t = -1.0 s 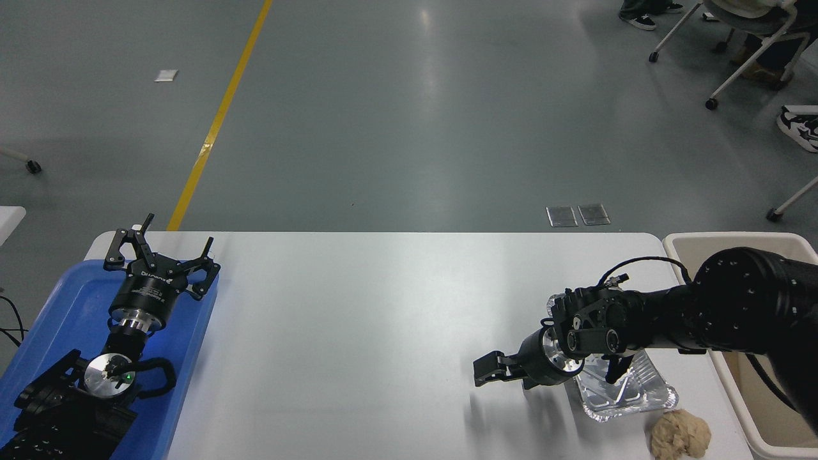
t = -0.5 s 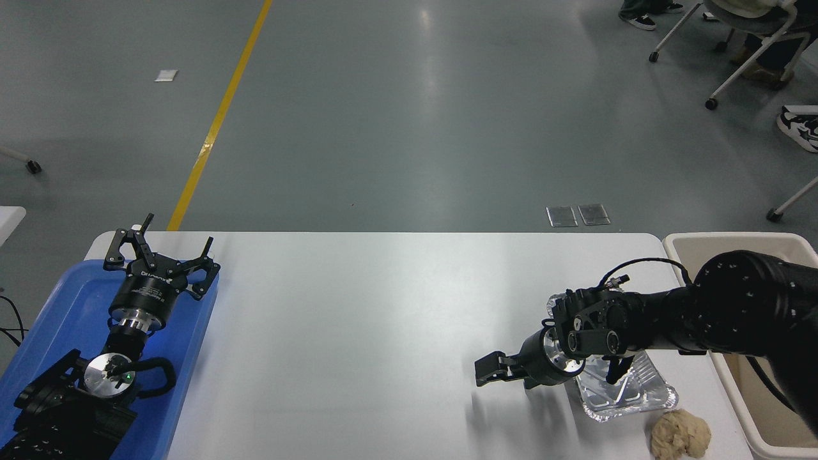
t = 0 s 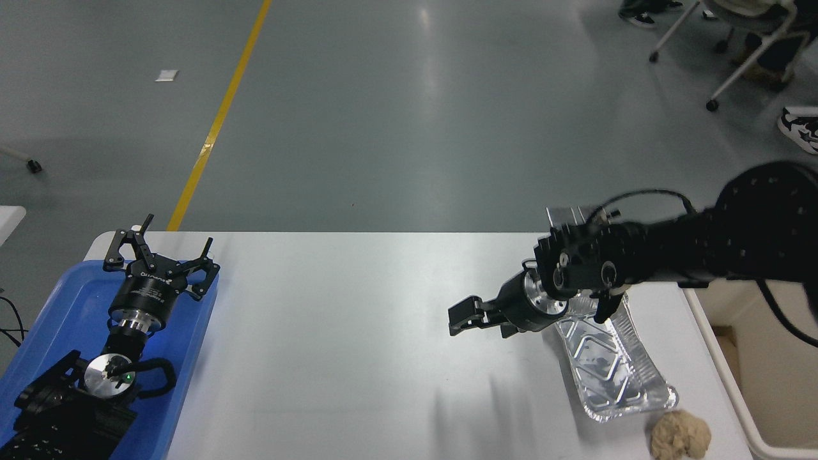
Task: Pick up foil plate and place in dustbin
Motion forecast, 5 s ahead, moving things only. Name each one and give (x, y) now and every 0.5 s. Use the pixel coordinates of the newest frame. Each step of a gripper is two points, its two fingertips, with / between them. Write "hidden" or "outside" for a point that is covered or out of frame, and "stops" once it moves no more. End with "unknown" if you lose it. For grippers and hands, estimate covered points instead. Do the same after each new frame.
aluminium foil tray: (607, 353) (607, 353) (607, 353) (607, 353) (607, 353) (607, 353) (606, 353) (602, 349) (614, 307) (678, 202) (757, 181)
robot's right gripper: (456, 329)/(504, 331) (482, 258)/(543, 260) (603, 223)/(669, 228) (660, 256)/(720, 255) (635, 303)/(685, 298) (618, 329)/(665, 324) (619, 343)/(645, 340) (628, 346)/(628, 346) (652, 292)/(652, 292) (723, 181)/(723, 181) outside

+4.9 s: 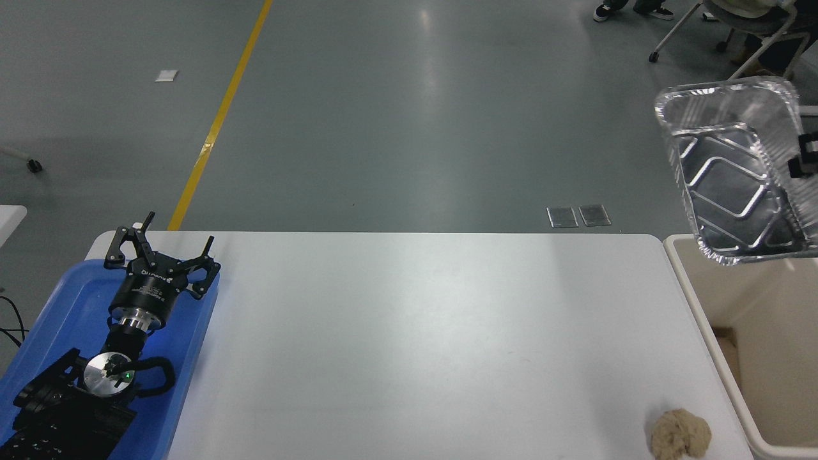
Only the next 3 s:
aluminium foil tray: (743, 172) (817, 217) (812, 276) (780, 313) (746, 345) hidden hidden
robot's right gripper: (797, 165)/(797, 165) outside outside outside (771, 322)/outside (767, 269)/outside (659, 243)/(720, 249)

